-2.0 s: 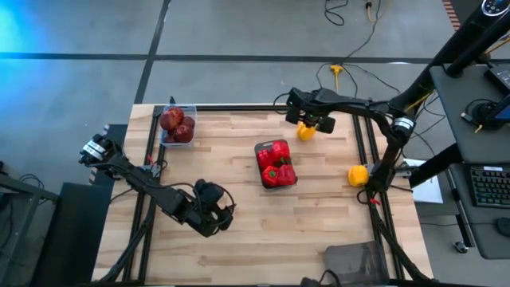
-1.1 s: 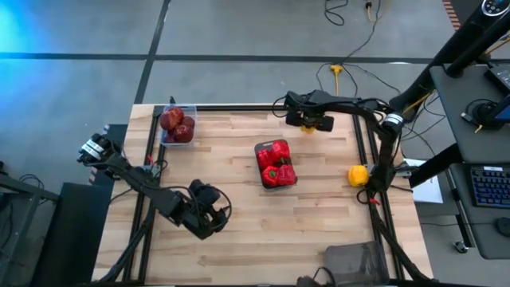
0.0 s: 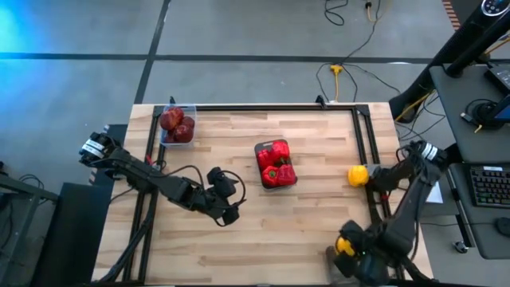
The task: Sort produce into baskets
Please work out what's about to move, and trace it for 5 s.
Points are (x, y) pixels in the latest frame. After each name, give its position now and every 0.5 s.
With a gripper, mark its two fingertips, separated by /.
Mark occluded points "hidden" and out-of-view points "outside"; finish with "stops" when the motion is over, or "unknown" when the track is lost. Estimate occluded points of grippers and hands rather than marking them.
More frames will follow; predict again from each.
yellow bell pepper: (345, 246) (344, 261) stops
yellow bell pepper: (358, 175) (358, 175) (358, 175) (358, 175) (358, 175) (358, 175) (358, 176) (357, 176) (357, 176) (359, 214) (372, 254)
robot's left gripper: (239, 182)/(246, 199) (238, 177)/(247, 193) (240, 177)/(249, 193) (240, 177)/(249, 192) (240, 185)/(248, 201) (247, 194)/(254, 210) (247, 195)/(253, 211) (240, 211)/(245, 228) (228, 209)/(234, 226) (206, 191)/(209, 209) (207, 170)/(214, 188)
robot's right gripper: (343, 261)/(355, 250) (347, 277)/(358, 264) (347, 281)/(358, 263) (333, 220)/(338, 200) (346, 183)/(342, 164) (359, 182)/(357, 164) (356, 181)/(354, 165) (357, 184)/(356, 168) (354, 182)/(355, 169) (350, 213)/(356, 200) (376, 273)/(378, 255)

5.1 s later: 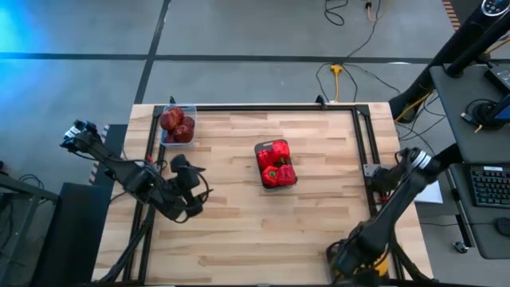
yellow bell pepper: (375, 262) (369, 260) (364, 257) stops
robot's left gripper: (206, 170)/(213, 189) (196, 165)/(201, 184) (192, 154)/(198, 171) (196, 146)/(202, 159) (197, 134)/(203, 146) (193, 136)/(197, 148) (195, 143)/(198, 156) (199, 147)/(201, 159) (198, 145)/(200, 157) (200, 149)/(201, 161) (202, 151)/(205, 164)
robot's right gripper: (376, 277)/(377, 257) (372, 271)/(371, 248) (312, 224)/(308, 204) (296, 175)/(297, 173) (313, 165)/(313, 164) (313, 173)/(313, 173) (309, 181)/(309, 181) (312, 183)/(312, 183) (317, 178)/(317, 177) (323, 170)/(323, 170) (320, 162)/(320, 161)

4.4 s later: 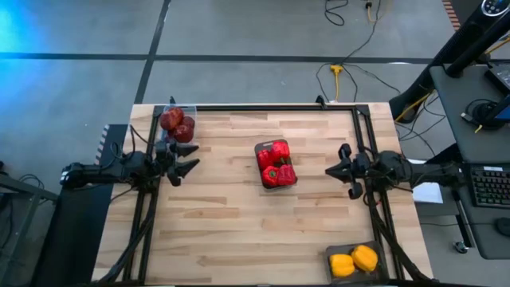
robot's left gripper: (199, 148)/(200, 160) (201, 151)/(204, 163) (201, 150)/(204, 164) (201, 154)/(201, 169) (203, 160)/(203, 177) (204, 166)/(202, 183) stops
robot's right gripper: (324, 173)/(324, 173) (320, 162)/(320, 161) stops

